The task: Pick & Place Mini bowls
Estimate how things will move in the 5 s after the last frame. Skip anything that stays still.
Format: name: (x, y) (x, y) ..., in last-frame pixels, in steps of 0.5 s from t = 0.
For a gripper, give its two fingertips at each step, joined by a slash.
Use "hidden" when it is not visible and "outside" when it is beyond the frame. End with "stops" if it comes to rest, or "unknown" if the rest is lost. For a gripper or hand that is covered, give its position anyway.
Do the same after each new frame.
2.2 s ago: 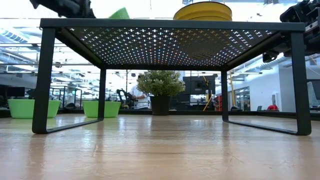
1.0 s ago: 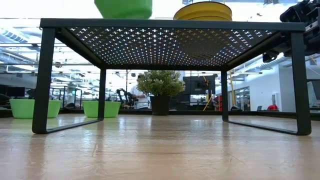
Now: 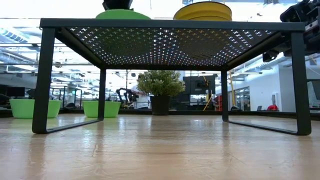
green mini bowl: (35, 109) (35, 109) (35, 109) (35, 109) (35, 109) (35, 109) (35, 109) (35, 109) (36, 109) (41, 109) (45, 109)
robot's left gripper: (135, 38)/(135, 35) (136, 36)/(134, 32) (129, 18)/(127, 13) outside (94, 7)/(94, 2) (65, 55)/(68, 54) (41, 83)/(46, 83) (37, 92)/(42, 92) (36, 97)/(42, 98) (59, 100)/(63, 100) (68, 86)/(72, 85)

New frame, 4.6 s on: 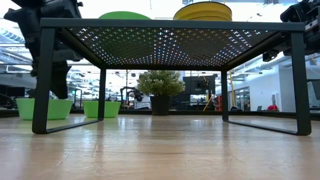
green mini bowl: (45, 109) (45, 109) (44, 109) (44, 109) (52, 109) (57, 109) stops
robot's left gripper: (65, 99)/(69, 98) (64, 86)/(69, 86) (32, 100)/(38, 102) (33, 102)/(40, 104) (51, 102)/(57, 102) (45, 106)/(50, 106) (43, 107)/(48, 107) (43, 107)/(48, 107) (44, 107)/(47, 107) stops

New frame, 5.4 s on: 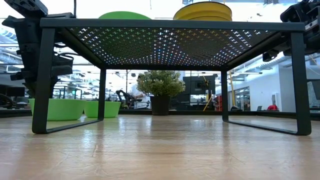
green mini bowl: (57, 109) (57, 109) (57, 109) (57, 109) (57, 109) (57, 109) (57, 109) (58, 109) (60, 108) (64, 104) (68, 99)
robot's left gripper: (46, 107)/(47, 107) (47, 107)/(47, 107) (46, 107)/(47, 107) (47, 107)/(47, 107) (47, 107)/(47, 107) (47, 107)/(47, 107) (47, 107)/(47, 107) (47, 106)/(48, 107) (50, 104)/(51, 104) (48, 102)/(48, 102) (63, 89)/(63, 89)

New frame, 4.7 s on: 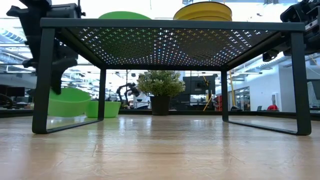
green mini bowl: (66, 102) (71, 94) (82, 74) (99, 44) (122, 8) (126, 0) (126, 12) (123, 18) (122, 25) (121, 19) (122, 23)
robot's left gripper: (58, 94)/(58, 94) (63, 88)/(63, 88) (76, 68)/(76, 68) (97, 38)/(97, 38) (118, 16)/(118, 16) (127, 5)/(127, 5) (130, 19)/(130, 19) (126, 26)/(126, 26) (126, 26)/(126, 25) stops

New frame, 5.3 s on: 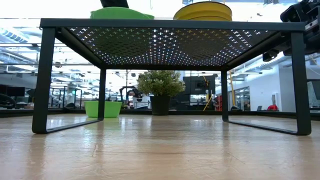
robot's left gripper: (128, 20)/(128, 14) (126, 20)/(125, 14) (124, 30)/(123, 28) (126, 32)/(126, 31) (112, 34)/(113, 33) (90, 62)/(95, 65) (88, 91)/(93, 93) (85, 91)/(92, 90) (91, 97)/(96, 95) (93, 96)/(98, 94) (94, 96)/(99, 93)

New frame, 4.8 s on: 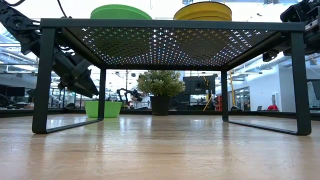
green mini bowl: (103, 109) (105, 105) (105, 106) (105, 108) (102, 109) (97, 109) stops
robot's left gripper: (94, 96)/(99, 93) (92, 105)/(98, 102) (96, 106)/(102, 104) (98, 97)/(104, 94) (82, 103)/(90, 102) (78, 105)/(86, 105) (78, 106)/(86, 105) (82, 105)/(89, 104) stops

